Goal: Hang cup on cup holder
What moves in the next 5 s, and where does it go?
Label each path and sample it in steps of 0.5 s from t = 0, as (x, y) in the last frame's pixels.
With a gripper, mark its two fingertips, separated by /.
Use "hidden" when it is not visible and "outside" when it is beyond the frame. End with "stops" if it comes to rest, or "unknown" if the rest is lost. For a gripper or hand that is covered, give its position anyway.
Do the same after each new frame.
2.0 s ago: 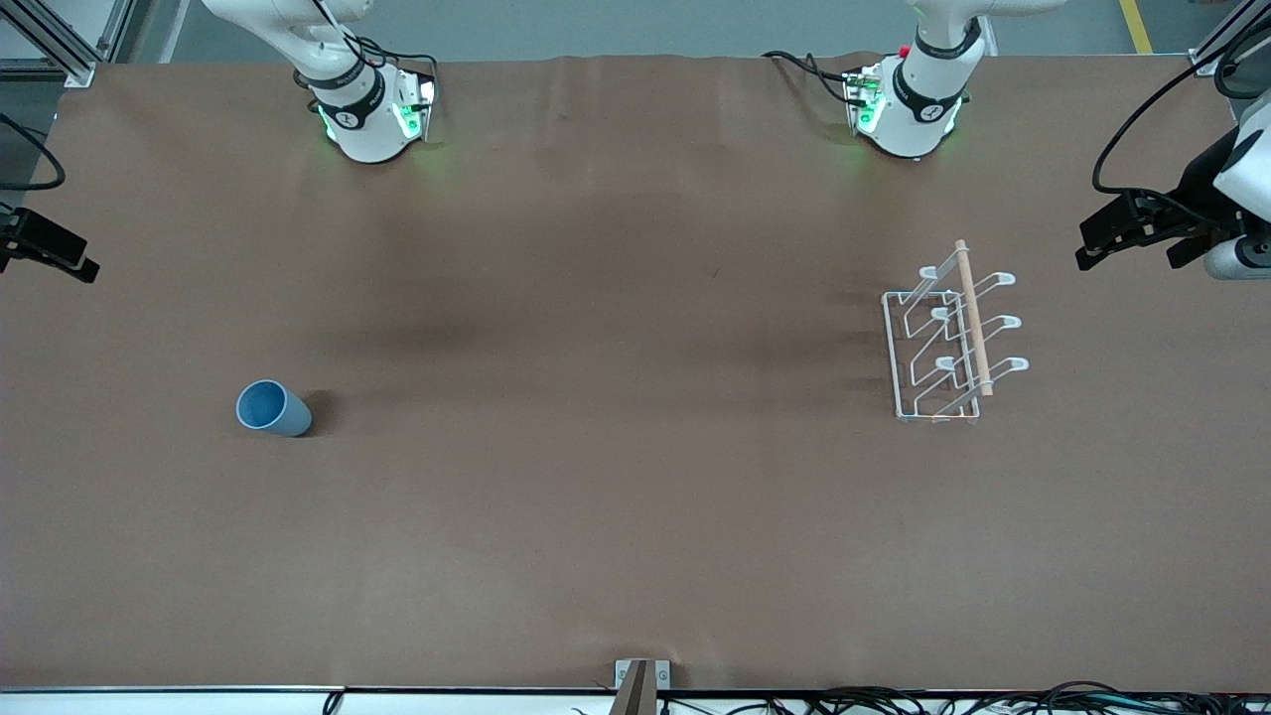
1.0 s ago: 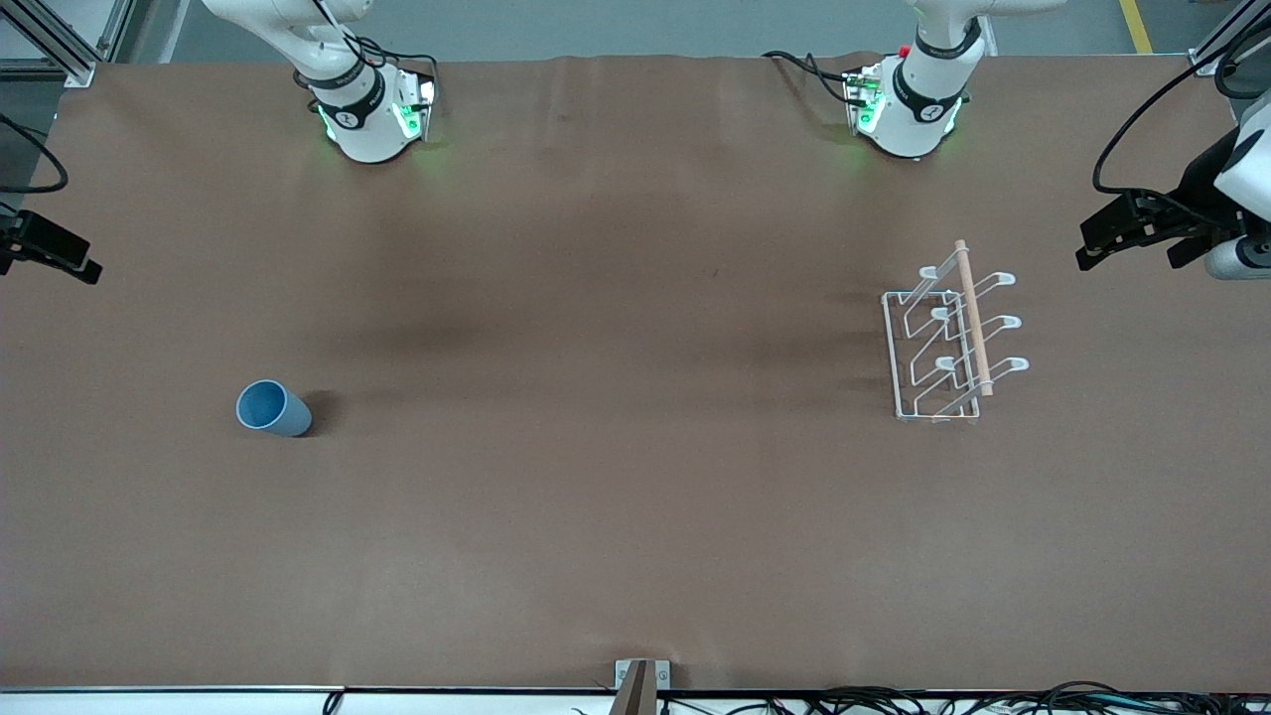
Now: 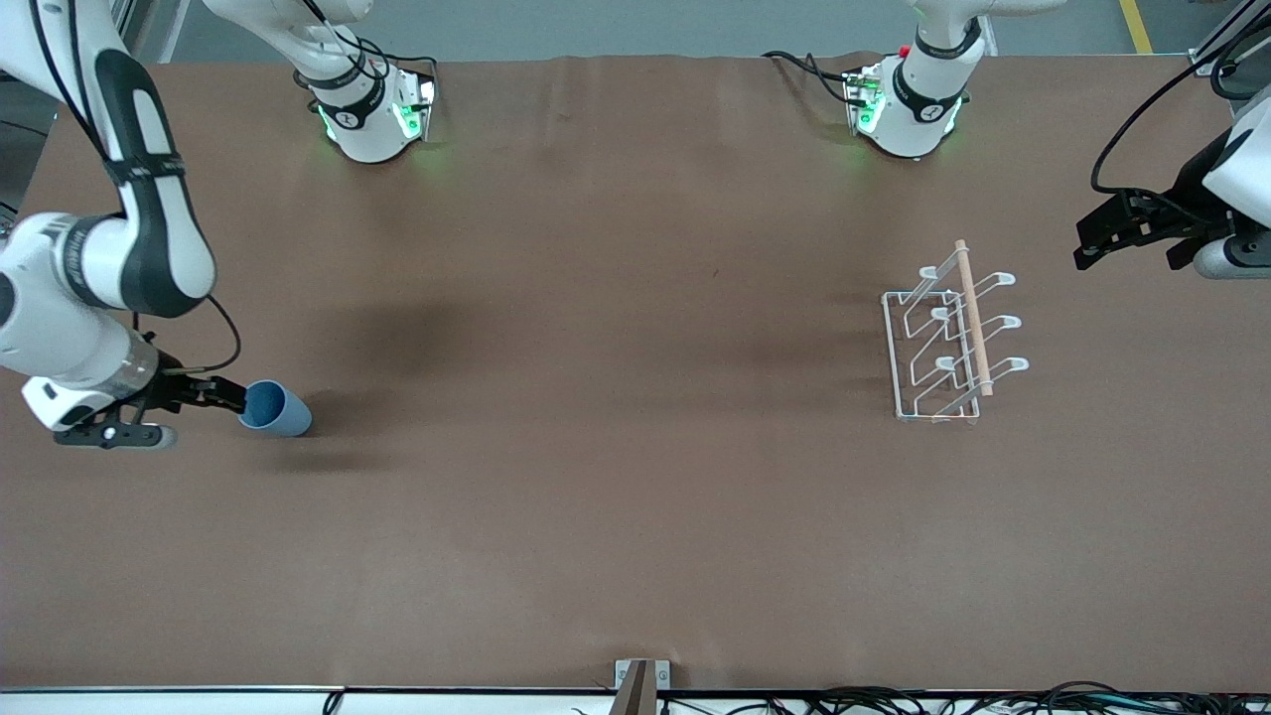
blue cup: (274, 409) (274, 409) (274, 409) (299, 386) (326, 362) (414, 311) (525, 254) (585, 223) (600, 214) stops
robot's left gripper: (1082, 263)/(1167, 262) (1077, 263)/(1163, 265) (1077, 263)/(1162, 265) (1076, 263)/(1162, 265) (1074, 263)/(1160, 265) (1057, 258)/(1141, 279) (974, 232)/(1038, 287) (795, 181)/(827, 253) (663, 169)/(687, 240) (604, 180)/(627, 246) (586, 186)/(605, 245)
robot's right gripper: (175, 404)/(234, 405) (211, 404)/(265, 404) (235, 406)/(272, 406) (252, 405)/(255, 405) (292, 376)/(294, 376) (398, 307)/(400, 306) (527, 252)/(528, 252) (585, 218)/(585, 218) stops

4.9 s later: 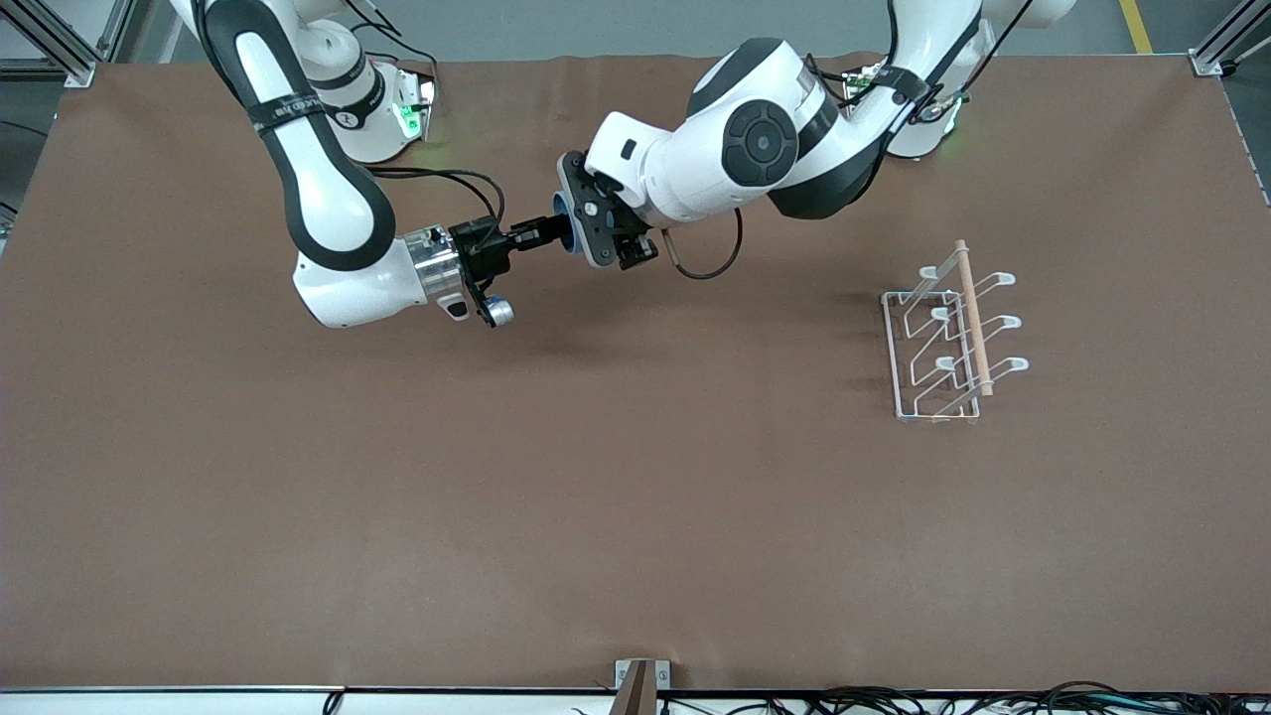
blue cup: (600, 214) (601, 217) (634, 227) (726, 253) (815, 281) (900, 312) (961, 342) (970, 355) (962, 351) (961, 348) hidden
robot's left gripper: (586, 184)/(607, 247) (588, 193)/(604, 243) (600, 203)/(617, 253) (708, 232)/(729, 276) (820, 259)/(830, 307) (924, 294)/(925, 344) (976, 328)/(971, 378) (994, 338)/(988, 386) (978, 335)/(976, 381) (981, 326)/(986, 377) (981, 331)/(995, 388)
robot's right gripper: (593, 214)/(594, 214) (593, 215)/(594, 215) (582, 218)/(592, 216) (481, 278)/(495, 285) (288, 328)/(328, 339) (139, 352)/(204, 365) (15, 299)/(93, 310) (12, 289)/(91, 300) stops

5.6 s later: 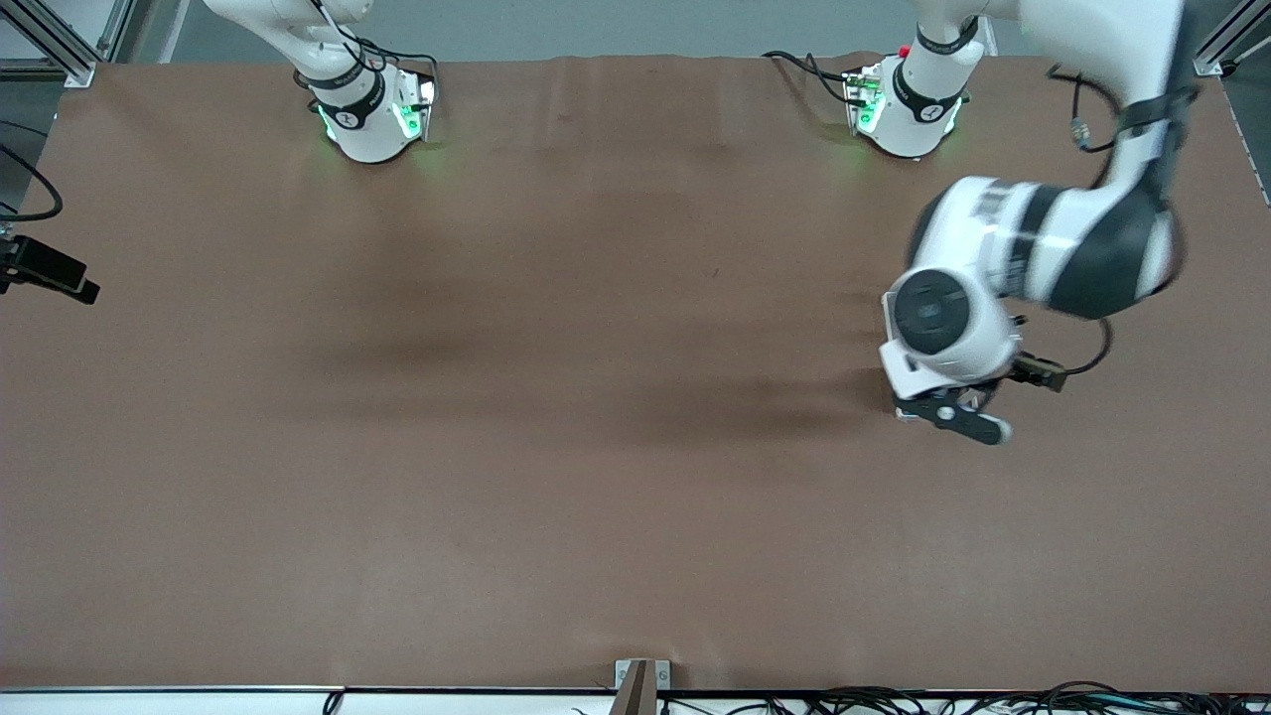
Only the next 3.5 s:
robot's left gripper: (968, 352)/(1039, 376) (1008, 349)/(1091, 360) (1016, 292)/(1101, 296) (1035, 268)/(1122, 269) (1048, 262)/(1134, 260) stops

